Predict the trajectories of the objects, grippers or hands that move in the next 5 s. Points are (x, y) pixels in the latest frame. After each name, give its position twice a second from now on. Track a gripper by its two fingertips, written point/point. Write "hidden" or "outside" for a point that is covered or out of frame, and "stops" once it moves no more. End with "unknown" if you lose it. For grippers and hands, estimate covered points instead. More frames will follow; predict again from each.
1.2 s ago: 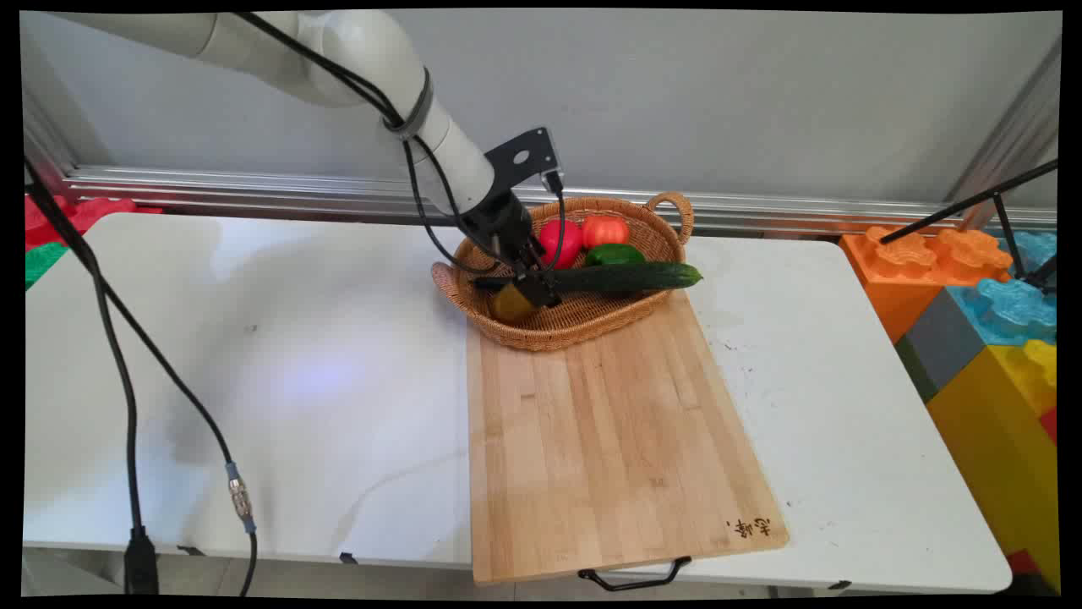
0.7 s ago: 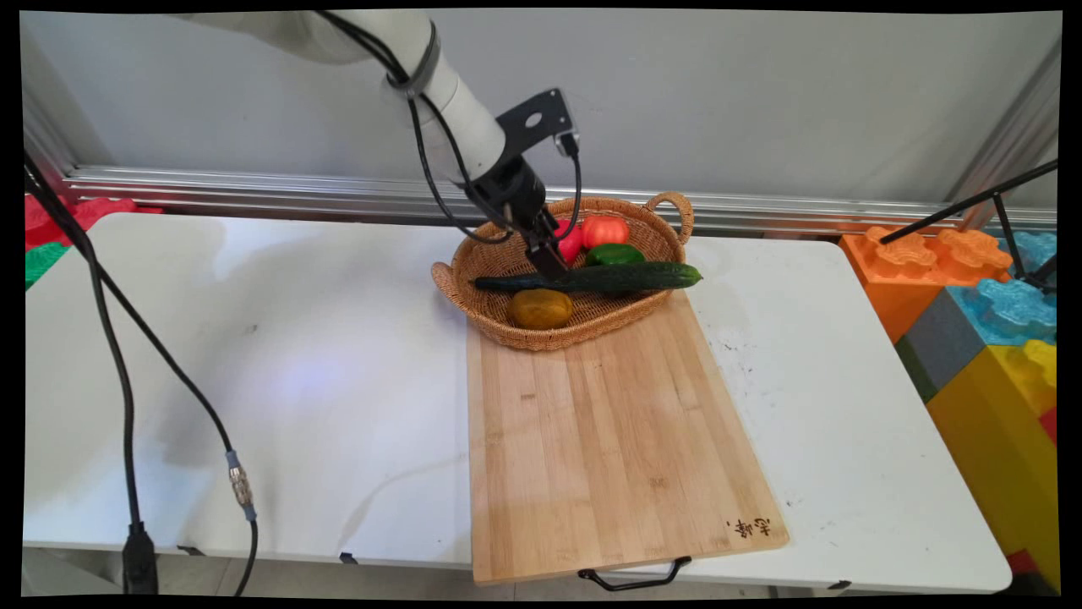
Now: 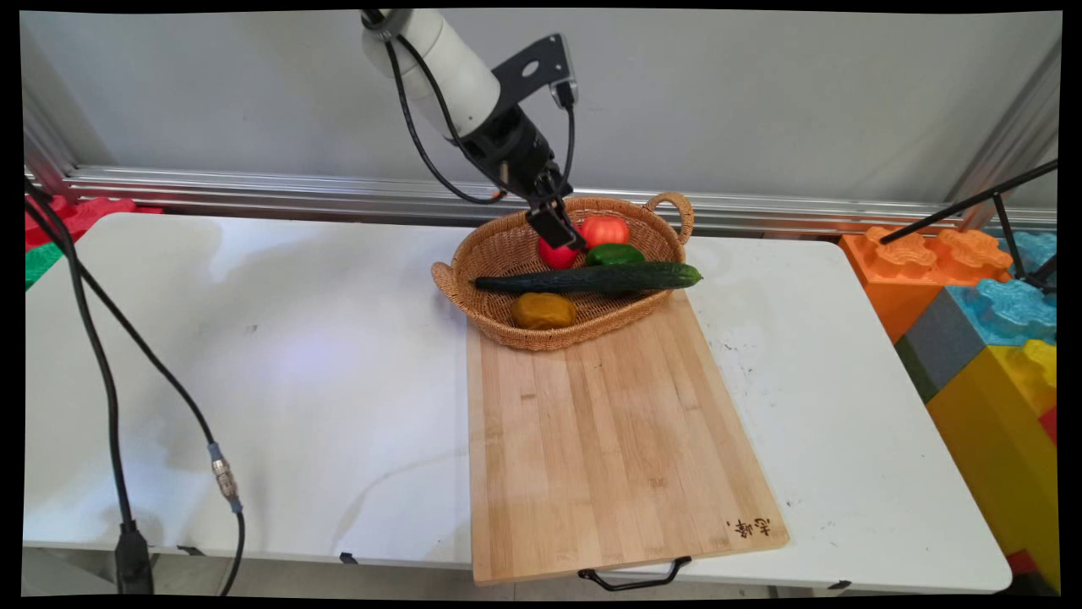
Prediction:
long green cucumber: (592, 279) (592, 279) (592, 279) (592, 278) (593, 277) (609, 235) (658, 205) (688, 233) (669, 284) (639, 338) (620, 370)
black robot gripper: (566, 252)/(583, 247) (565, 241)/(582, 235) (570, 270)/(587, 255) (574, 289)/(588, 269) (576, 293)/(585, 271) (593, 253)/(603, 231) (643, 226)/(650, 203) (674, 258)/(684, 234) (660, 307)/(667, 282) (637, 358)/(639, 333) (622, 389)/(622, 364)

